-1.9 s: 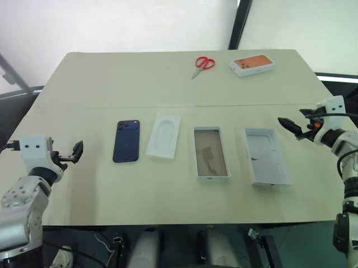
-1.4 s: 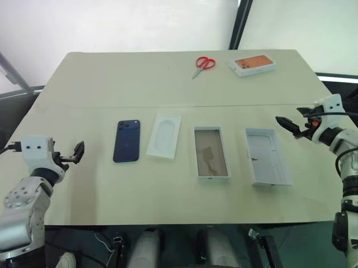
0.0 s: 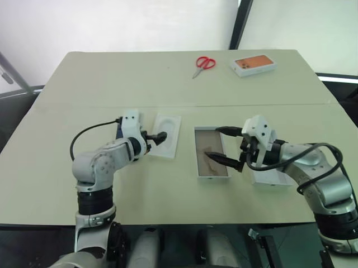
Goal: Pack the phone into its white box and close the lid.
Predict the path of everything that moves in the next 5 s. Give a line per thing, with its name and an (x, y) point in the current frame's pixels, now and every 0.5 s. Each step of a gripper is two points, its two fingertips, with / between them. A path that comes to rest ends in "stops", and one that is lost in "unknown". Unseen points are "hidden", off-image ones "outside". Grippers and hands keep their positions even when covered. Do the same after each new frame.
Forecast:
white insert tray: (164, 136) (165, 136) (175, 131) (189, 138) (188, 135) (182, 123) (182, 122) (178, 122) (175, 132) (178, 138) (182, 145)
white box base: (211, 153) (211, 153) (213, 153) (214, 153) (215, 154) (213, 156) (189, 147) (183, 146) stops
left gripper: (166, 133)/(162, 137) (161, 139)/(159, 142) (167, 135)/(166, 138) (180, 140)/(178, 144) (178, 138)/(176, 141) (171, 127)/(169, 131) (170, 126)/(168, 129) (167, 127)/(165, 130) (164, 136)/(163, 140) (168, 140)/(166, 144) (176, 143)/(173, 147)
right gripper: (204, 152)/(215, 129) (205, 157)/(215, 131) (213, 154)/(224, 130) (224, 149)/(235, 126) (221, 164)/(228, 138) (215, 188)/(214, 180) (188, 173)/(189, 169) (180, 172)/(181, 158) (193, 166)/(194, 150) (197, 164)/(198, 149) (198, 163)/(200, 148)

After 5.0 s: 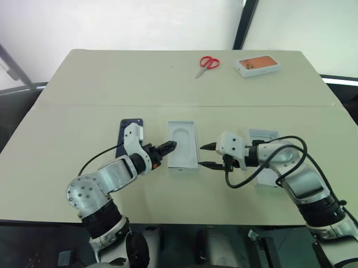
white box lid with blue phone picture: (271, 159) (267, 157) stops
left gripper: (176, 143)/(173, 147) (140, 126)/(126, 128) (145, 174)/(129, 156) (135, 158)/(117, 147) (124, 143)/(104, 138) (123, 141)/(109, 142) (129, 142)/(121, 145) (133, 143)/(129, 147) stops
right gripper: (198, 163)/(200, 148) (193, 145)/(195, 140) (175, 133)/(177, 132) (172, 128)/(173, 126) (168, 123)/(170, 121) (155, 133)/(156, 131) (143, 146)/(143, 143) (137, 153)/(137, 150) (146, 146)/(146, 143) (139, 142)/(139, 140) (138, 145)/(138, 142)

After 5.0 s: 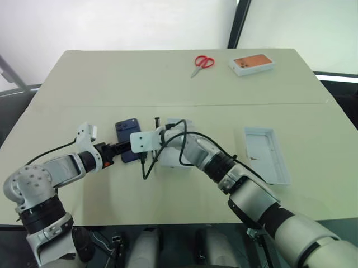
dark blue phone: (131, 140) (129, 141) (131, 140) (130, 141) (129, 140) (128, 138) (125, 137) (125, 137) (125, 136) (138, 134) (160, 130)
left gripper: (134, 143)/(130, 148) (131, 145)/(128, 150) (135, 145)/(130, 150) (135, 146)/(130, 150) (136, 145)/(131, 150) (140, 141)/(136, 146) (142, 139)/(138, 145) (135, 140)/(131, 145) (128, 142)/(125, 146) (138, 139)/(136, 144) (159, 136)/(156, 141)
right gripper: (138, 145)/(138, 142) (136, 149)/(136, 146) (143, 142)/(143, 140) (142, 147)/(142, 144) (140, 147)/(140, 145) (139, 148)/(139, 145) (138, 149)/(138, 146) (137, 150)/(137, 147) (137, 151)/(137, 148) (152, 147)/(152, 145) (177, 142)/(178, 140)

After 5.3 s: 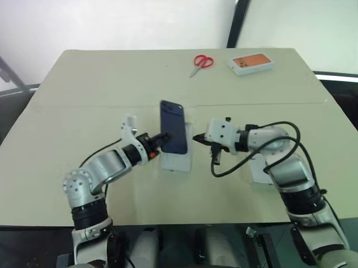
dark blue phone: (173, 127) (176, 138) (178, 140) (176, 141) (176, 144) (176, 145) (177, 145) (182, 146) (201, 153) (213, 157) (213, 157)
white box base: (177, 146) (177, 146) (176, 146) (176, 146) (176, 146) (176, 146) (177, 146) (182, 147) (201, 154) (213, 159) (213, 159)
left gripper: (172, 135)/(169, 139) (174, 144)/(171, 148) (177, 145)/(174, 149) (177, 144)/(173, 149) (176, 141)/(170, 147) (155, 145)/(153, 148) (148, 147)/(147, 149) (167, 143)/(166, 146) (185, 151)/(184, 151) (195, 157)/(194, 155) (188, 162)/(187, 160)
right gripper: (192, 138)/(194, 137) (203, 141)/(204, 140) (207, 142)/(208, 141) (208, 142)/(209, 141) (207, 142)/(208, 141) (205, 143)/(206, 142) (197, 147)/(198, 145) (197, 144)/(198, 142) (216, 149)/(217, 146) (229, 152)/(231, 149) (234, 154)/(244, 148)

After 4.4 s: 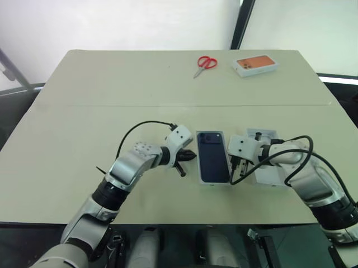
white box lid with blue phone picture: (268, 157) (267, 157) (267, 156) (246, 147) (213, 131) (185, 132) (192, 148) (198, 149) (201, 150) (201, 150) (206, 152)
left gripper: (197, 156)/(196, 154) (189, 161)/(188, 159) (182, 166)/(181, 164) (176, 164)/(175, 162) (168, 153)/(167, 152) (164, 146)/(163, 145) (176, 144)/(175, 142) (194, 140)/(193, 139) (192, 140)/(191, 138) (178, 146)/(177, 144) (189, 154)/(188, 152)
right gripper: (228, 151)/(229, 149) (233, 154)/(242, 149) (238, 156)/(255, 148) (225, 148)/(240, 143) (203, 131)/(212, 130) (182, 130)/(187, 131) (198, 134)/(202, 134) (219, 128)/(228, 123) (227, 139)/(238, 131) (227, 147)/(229, 145) (225, 148)/(226, 146)

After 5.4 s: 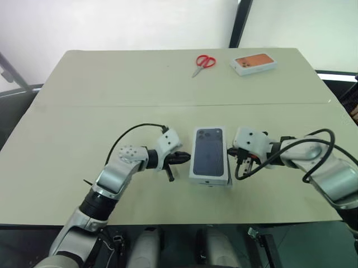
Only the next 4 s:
white box lid with blue phone picture: (209, 156) (215, 156) (217, 157) (218, 158) (218, 159) (218, 160) (217, 161) stops
left gripper: (191, 157)/(190, 156) (196, 159)/(195, 157) (197, 160)/(196, 159) (197, 150)/(196, 149) (197, 138)/(196, 136) (201, 136)/(200, 134) (206, 142)/(204, 140) (162, 142)/(161, 140) (111, 144)/(109, 142)
right gripper: (227, 152)/(228, 150) (232, 155)/(233, 153) (233, 157)/(234, 155) (233, 160)/(234, 158) (234, 164)/(235, 162) (227, 175)/(228, 173) (225, 176)/(226, 174) (232, 141)/(234, 139) (245, 117)/(247, 115)

